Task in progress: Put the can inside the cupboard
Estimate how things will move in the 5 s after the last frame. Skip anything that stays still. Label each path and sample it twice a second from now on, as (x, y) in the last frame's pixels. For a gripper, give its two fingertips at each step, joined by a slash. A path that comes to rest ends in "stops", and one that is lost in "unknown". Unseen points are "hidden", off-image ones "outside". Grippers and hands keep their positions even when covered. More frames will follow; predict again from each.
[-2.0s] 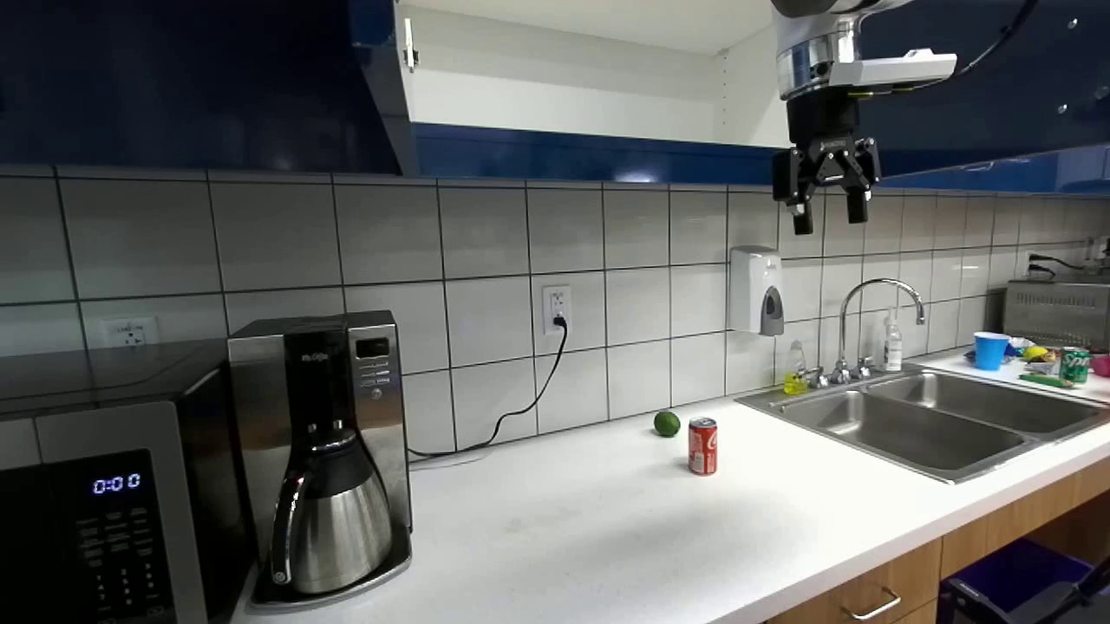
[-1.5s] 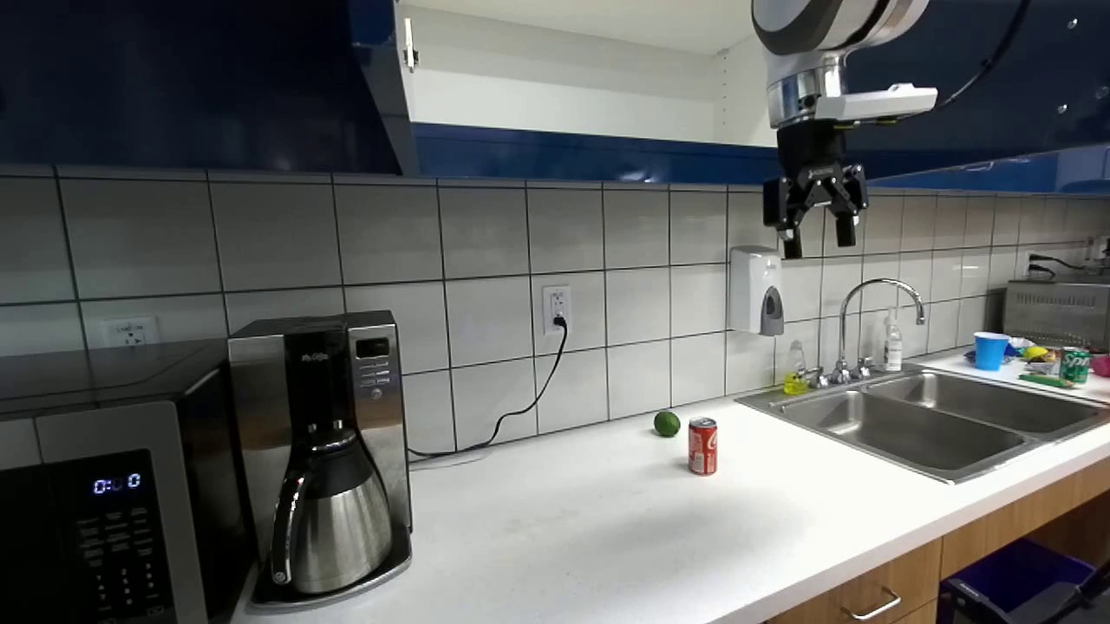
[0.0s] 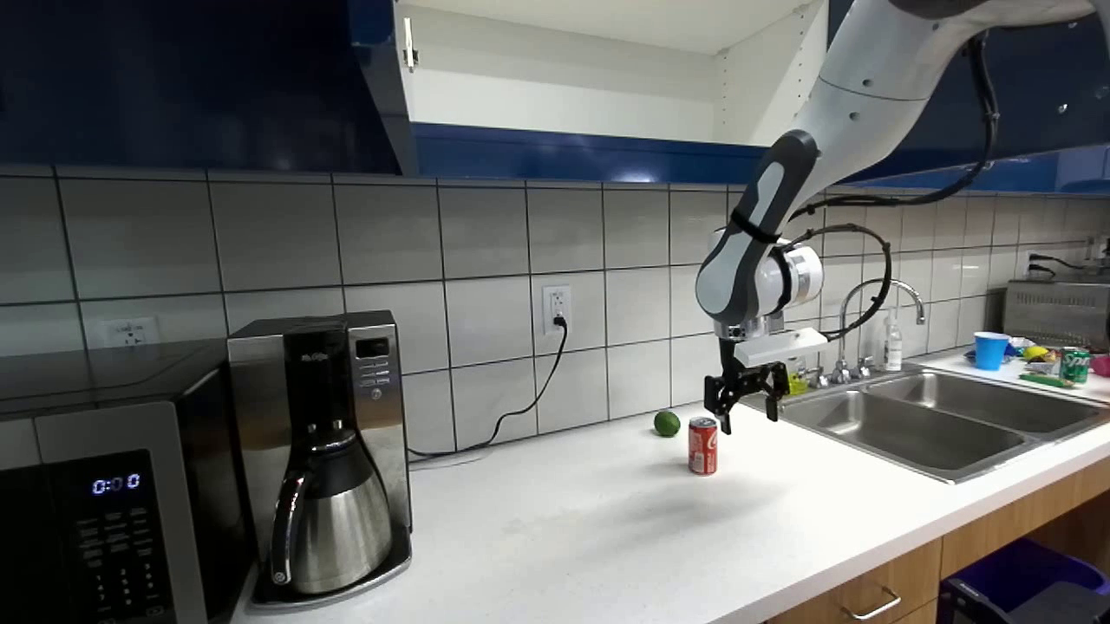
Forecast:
red soda can: (702, 445) (702, 445) (702, 445) (702, 445) (702, 445) (701, 445) (702, 444) (705, 435) (708, 417) (717, 402) (730, 387)
gripper: (771, 419)/(730, 433) (756, 431)/(716, 444) (746, 438)/(707, 451) (736, 443)/(698, 455) (727, 439)/(689, 451) (718, 442)/(687, 451) (715, 442)/(689, 450) (721, 433)/(695, 441) (721, 415)/(694, 424) (733, 402)/(706, 412) (745, 386)/(716, 396)

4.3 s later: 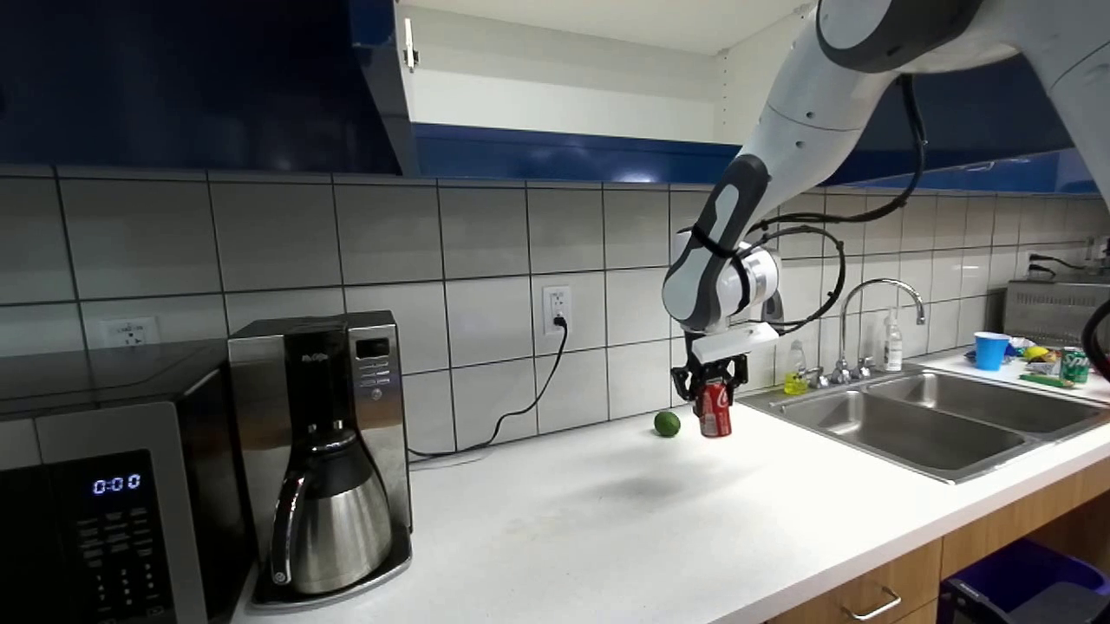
red soda can: (713, 407) (726, 392) (733, 349) (732, 279) (723, 208) (709, 140) (686, 98) (665, 89) (656, 94) (652, 102) (648, 109)
gripper: (727, 405)/(700, 415) (743, 394)/(714, 404) (747, 355)/(717, 364) (749, 282)/(717, 291) (742, 205)/(708, 212) (729, 139)/(694, 144) (702, 102)/(668, 105) (681, 94)/(648, 96) (671, 101)/(638, 103) (667, 112)/(635, 115) (670, 113)/(631, 117)

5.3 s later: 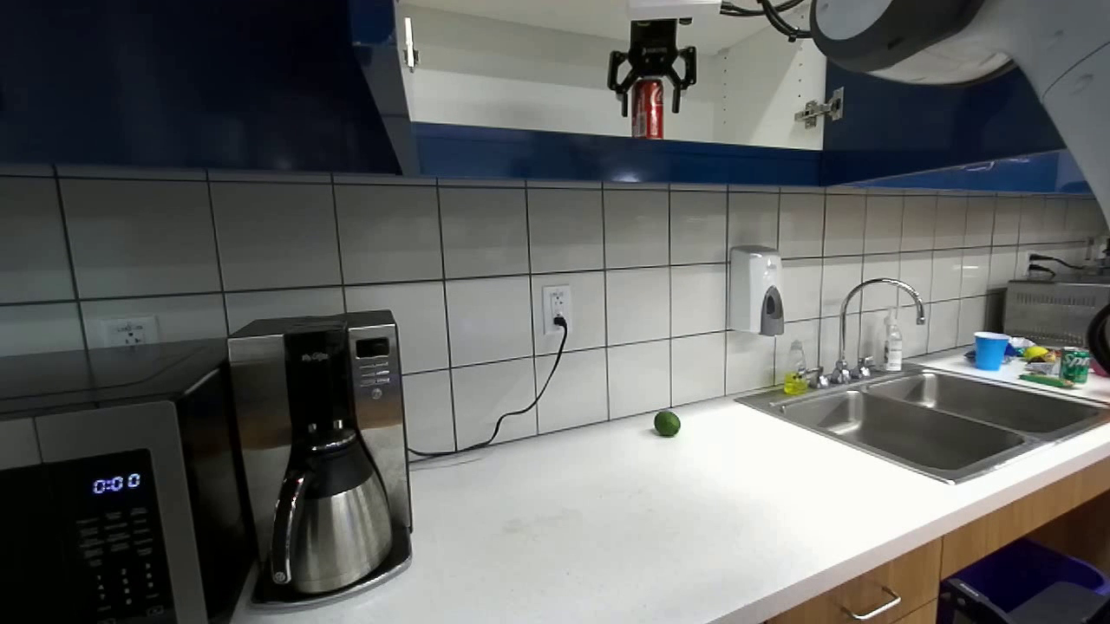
gripper: (674, 112)/(628, 116) (675, 108)/(629, 113) (678, 98)/(631, 102) (680, 90)/(633, 94) (686, 78)/(639, 81) (692, 58)/(644, 59) (714, 42)/(665, 41) (748, 53)/(697, 52) (773, 106)/(721, 106) (776, 188)/(726, 192) (780, 213)/(730, 218)

